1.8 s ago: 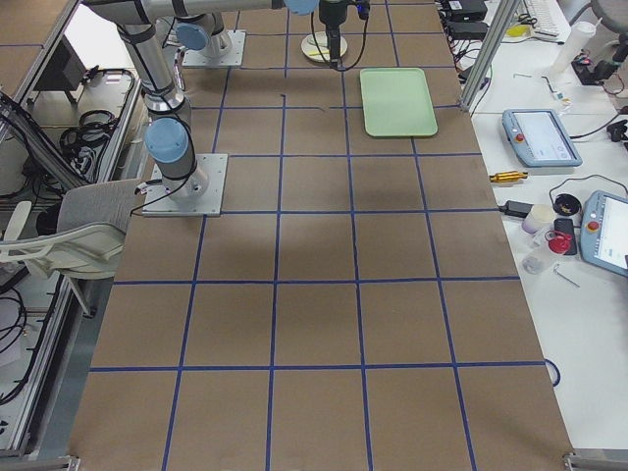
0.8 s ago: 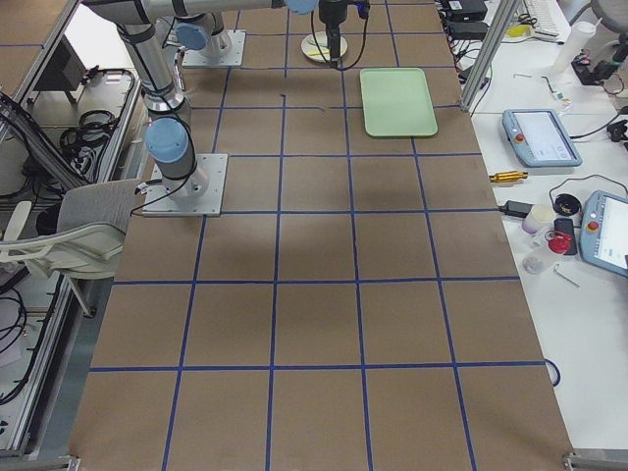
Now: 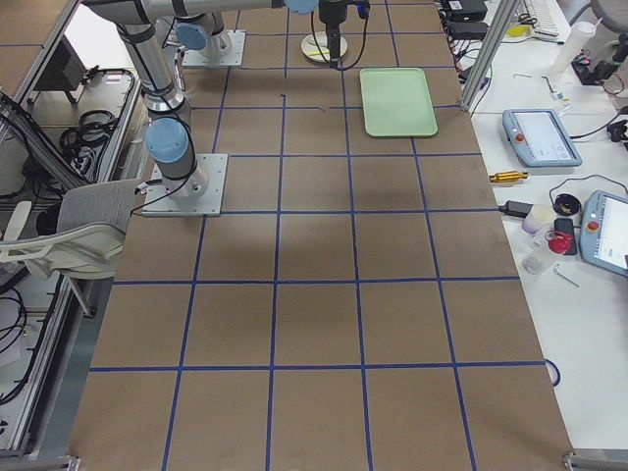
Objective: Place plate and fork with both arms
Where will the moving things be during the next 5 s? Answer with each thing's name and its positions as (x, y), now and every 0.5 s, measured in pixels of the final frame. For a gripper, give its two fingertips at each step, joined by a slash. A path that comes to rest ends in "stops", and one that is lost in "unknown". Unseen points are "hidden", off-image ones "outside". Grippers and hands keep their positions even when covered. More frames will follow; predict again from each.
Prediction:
cream round plate: (324, 46) (324, 46) (324, 46) (324, 46) (324, 46) (324, 46) (327, 47) (346, 55) (373, 68) (384, 79) (388, 91)
yellow plastic fork: (323, 50) (323, 50) (323, 50) (323, 50) (323, 50) (323, 50) (326, 51) (345, 59) (372, 72) (383, 83) (388, 95)
pale green spoon: (325, 43) (325, 43) (325, 43) (325, 43) (325, 43) (325, 43) (328, 44) (347, 52) (373, 64) (384, 76) (388, 87)
right gripper: outside outside outside (326, 25)/(326, 20) (325, 31)/(325, 26) (323, 37)/(323, 32) (326, 37)/(326, 33) (344, 44)/(344, 41) (370, 55)/(370, 52) (381, 67)/(381, 63) (386, 79)/(386, 73)

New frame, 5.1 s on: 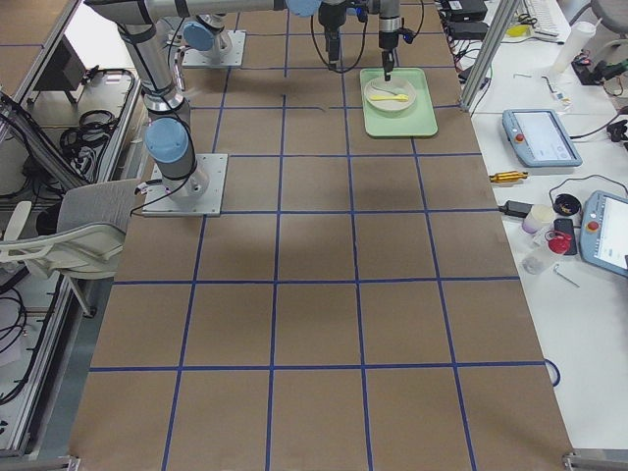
left gripper: (333, 70)/(333, 65) (334, 70)/(334, 65) (336, 70)/(336, 65) (337, 71)/(337, 66) (354, 81)/(354, 76) (370, 92)/(370, 86) (387, 103)/(387, 96) (384, 102)/(384, 96) (385, 101)/(385, 96) (388, 99)/(388, 95) (391, 97)/(391, 94)

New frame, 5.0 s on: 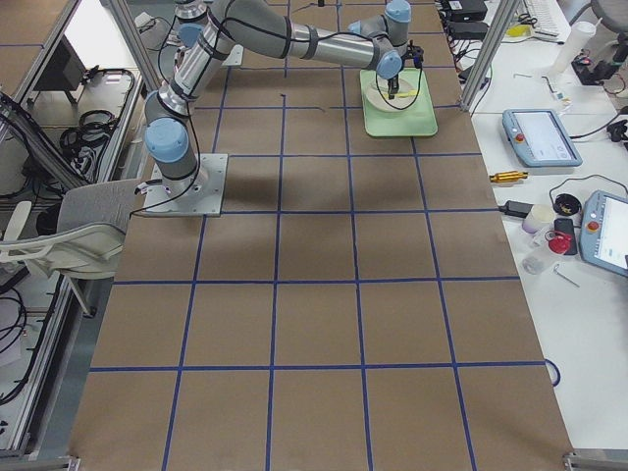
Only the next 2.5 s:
yellow plastic fork: (397, 94) (397, 104) (397, 114) (396, 123) stops
left gripper: (391, 97)/(391, 94) (388, 97)/(388, 93) (384, 97)/(384, 92) (380, 96)/(380, 91) (354, 87)/(354, 83) (329, 79)/(329, 74)

